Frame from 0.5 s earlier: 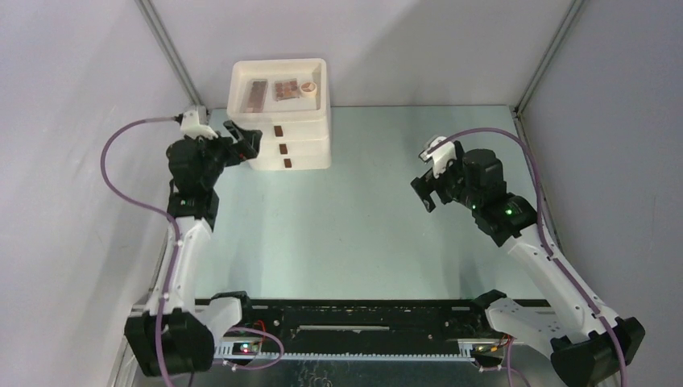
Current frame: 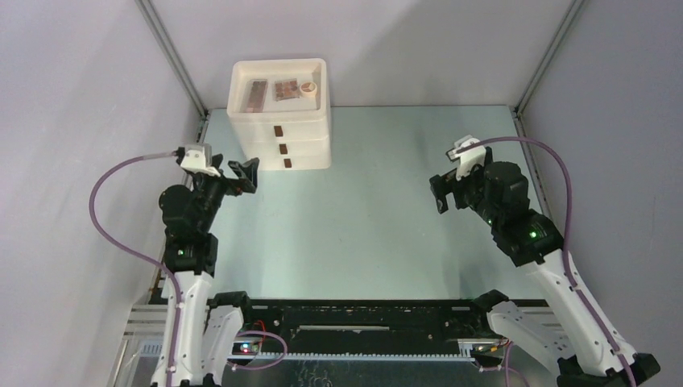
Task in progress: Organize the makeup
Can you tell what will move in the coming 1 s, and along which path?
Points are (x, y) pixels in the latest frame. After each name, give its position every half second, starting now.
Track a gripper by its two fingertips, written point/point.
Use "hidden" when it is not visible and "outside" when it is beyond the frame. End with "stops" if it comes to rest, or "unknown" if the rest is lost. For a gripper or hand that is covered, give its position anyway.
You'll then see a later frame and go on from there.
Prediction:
robot's left gripper: (223, 154)/(256, 158) (209, 182)/(247, 187) (212, 191)/(249, 195)
robot's right gripper: (433, 186)/(465, 168) (452, 203)/(487, 191) (456, 210)/(490, 198)

